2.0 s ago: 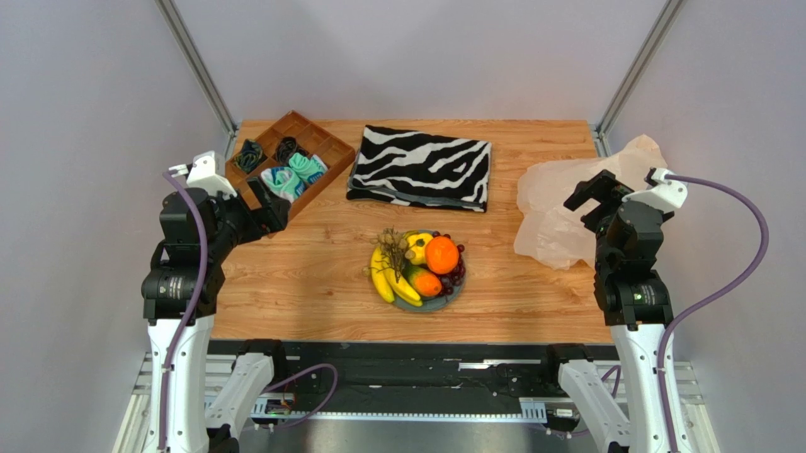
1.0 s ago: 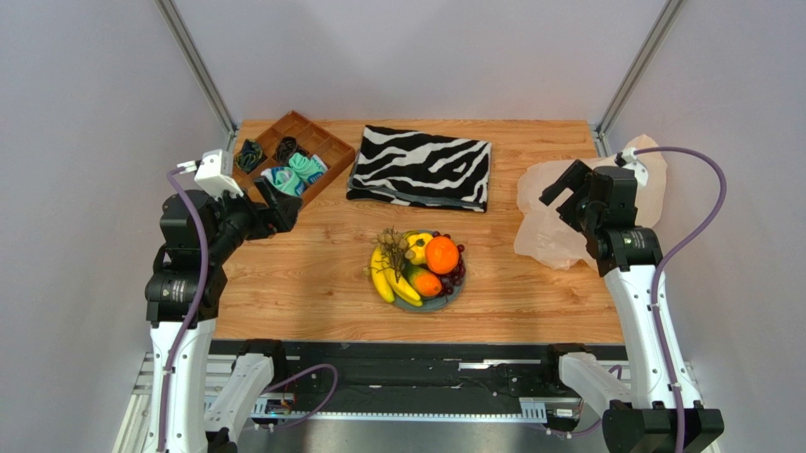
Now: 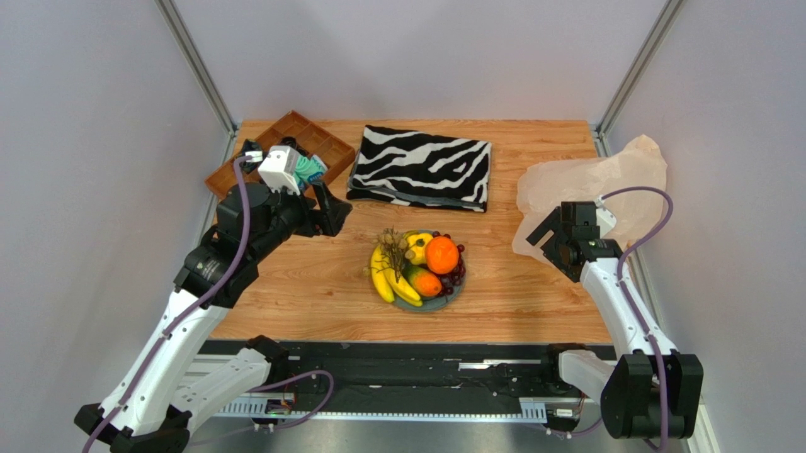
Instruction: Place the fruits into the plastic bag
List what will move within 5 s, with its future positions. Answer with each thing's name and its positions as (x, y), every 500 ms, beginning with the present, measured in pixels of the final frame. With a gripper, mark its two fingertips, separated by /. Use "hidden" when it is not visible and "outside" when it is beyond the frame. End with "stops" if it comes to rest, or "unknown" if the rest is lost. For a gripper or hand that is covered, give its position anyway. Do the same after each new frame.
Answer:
translucent plastic bag: (587, 204) (592, 198) (593, 180) (570, 178) (519, 186) (502, 185) (505, 185) (535, 187) (519, 226) (511, 219) (509, 218)
robot's left gripper: (316, 201)/(350, 204) (311, 208)/(345, 209) (310, 210)/(343, 212) (338, 198)/(367, 203) (385, 184)/(409, 194) (433, 194)/(456, 197) (451, 204)/(472, 202) (471, 196)/(488, 194) (488, 187)/(488, 187) (484, 181)/(484, 181) (479, 187)/(479, 187)
robot's right gripper: (534, 241)/(562, 266) (535, 228)/(557, 248) (548, 202)/(548, 202) (562, 153)/(562, 153) (520, 137)/(520, 137) (492, 146)/(492, 146) (492, 148)/(492, 148) (515, 157)/(515, 157) (538, 189)/(547, 194) (538, 195)/(572, 208) (515, 250)/(552, 264)

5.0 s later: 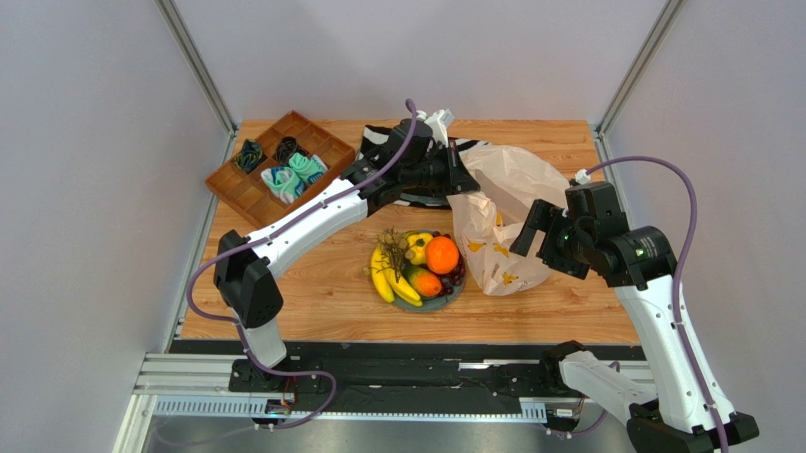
translucent plastic bag: (509, 218) (503, 212) (496, 203) (488, 195) (485, 190) (485, 187) (483, 187) (483, 186) (485, 180) (477, 178) (471, 178)
robot's left gripper: (479, 187)/(479, 187) (475, 185)/(475, 185) (476, 185)/(476, 185) (473, 185)/(473, 185) (449, 181)/(469, 181) (416, 184)/(442, 189) (441, 176)/(464, 176) (458, 173)/(458, 173) (432, 165)/(432, 165) stops
robot's right gripper: (513, 249)/(550, 263) (488, 229)/(518, 243) (477, 230)/(503, 234) (479, 218)/(491, 216) (490, 209)/(490, 209) (493, 199)/(493, 199) (490, 202)/(490, 202) (492, 201)/(492, 201) (535, 177)/(535, 177) (533, 163)/(548, 168) (511, 177)/(543, 180)

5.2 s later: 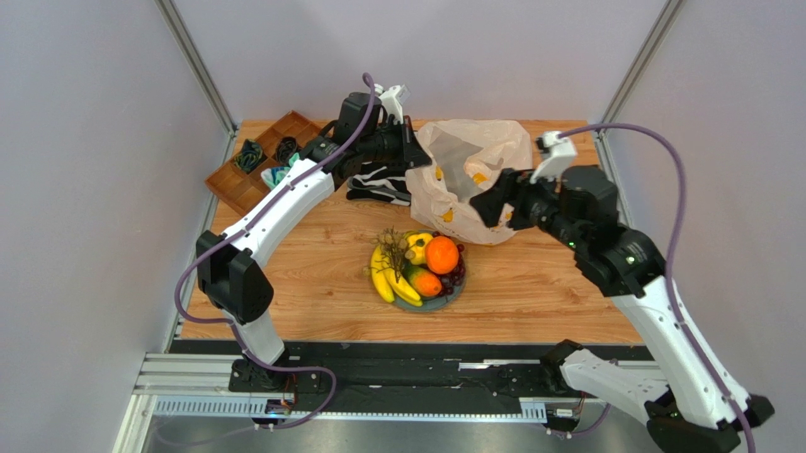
brown longan bunch: (392, 249) (392, 249) (392, 249) (391, 249) (387, 246) (386, 233) (397, 217) (461, 167) (463, 147) (438, 180) (442, 170)
robot's left gripper: (430, 161)/(430, 161) (426, 161)/(426, 161) (426, 161)/(426, 161) (426, 164)/(426, 164) (427, 164)/(427, 164) (427, 164)/(427, 164) (427, 165)/(427, 165) (422, 170)/(422, 170) (417, 180)/(417, 180) (417, 178)/(417, 178) (427, 184)/(427, 184)
robot's right gripper: (471, 199)/(502, 195) (403, 242)/(431, 231) (390, 260)/(416, 250) (389, 274)/(408, 266) (398, 266)/(400, 265) (398, 252)/(398, 251) (412, 238)/(412, 238) (475, 195)/(475, 195) (469, 172)/(469, 172) (447, 203)/(448, 203) (440, 187)/(441, 187)

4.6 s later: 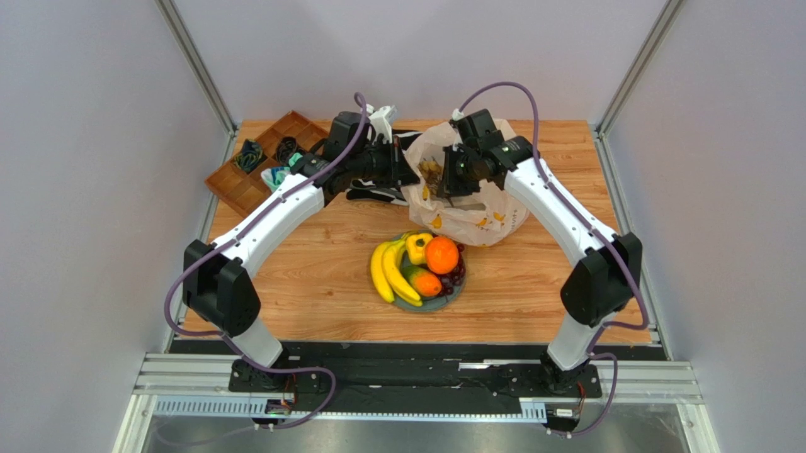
brown longan bunch: (433, 175) (446, 167) hidden hidden (501, 194) hidden hidden (495, 195) (495, 195) hidden hidden
orange: (441, 254) (441, 254) (441, 254) (441, 254) (441, 254) (441, 254) (441, 254) (441, 254) (442, 254) (443, 251) (458, 212)
robot's right gripper: (441, 195)/(441, 195) (458, 189)/(458, 189) (505, 198)/(507, 199) (484, 187)/(513, 190) (457, 164)/(482, 167) (433, 222)/(458, 214) (438, 254)/(465, 248) (433, 260)/(461, 253) (430, 259)/(458, 252) (432, 258)/(456, 251) (440, 246)/(463, 236)

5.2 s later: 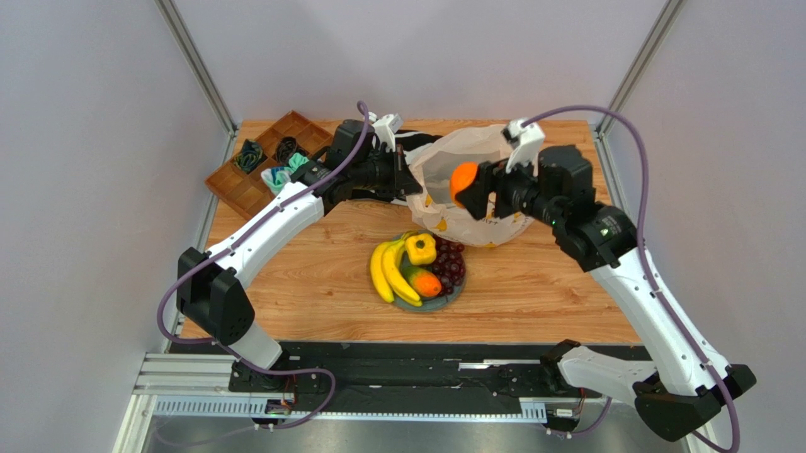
orange: (470, 184) (462, 172) (456, 194) hidden hidden hidden hidden hidden hidden hidden hidden
robot's right gripper: (458, 197)/(484, 187) (451, 180)/(477, 177) (446, 201)/(470, 198) (468, 212)/(493, 209) (466, 214)/(496, 211) (459, 198)/(488, 197) (446, 196)/(472, 193) (425, 242)/(448, 233) (417, 270)/(440, 258) (415, 287)/(437, 272) (419, 294)/(438, 280)

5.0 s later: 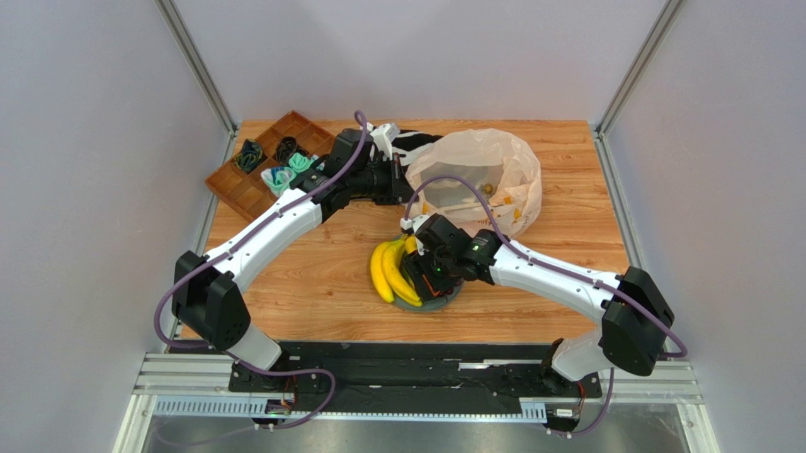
green and orange mango: (423, 281) (419, 277) (426, 268) (452, 216) (458, 195) (466, 198) (460, 205) stops
robot's right gripper: (419, 294)/(438, 280) (421, 293)/(435, 282) (431, 283)/(445, 272) (456, 245)/(473, 235) (458, 201)/(476, 197) (457, 199)/(473, 197) (461, 200)/(489, 197) (457, 185)/(483, 183) (449, 223)/(469, 221) (454, 264)/(467, 262) (452, 269)/(463, 267)

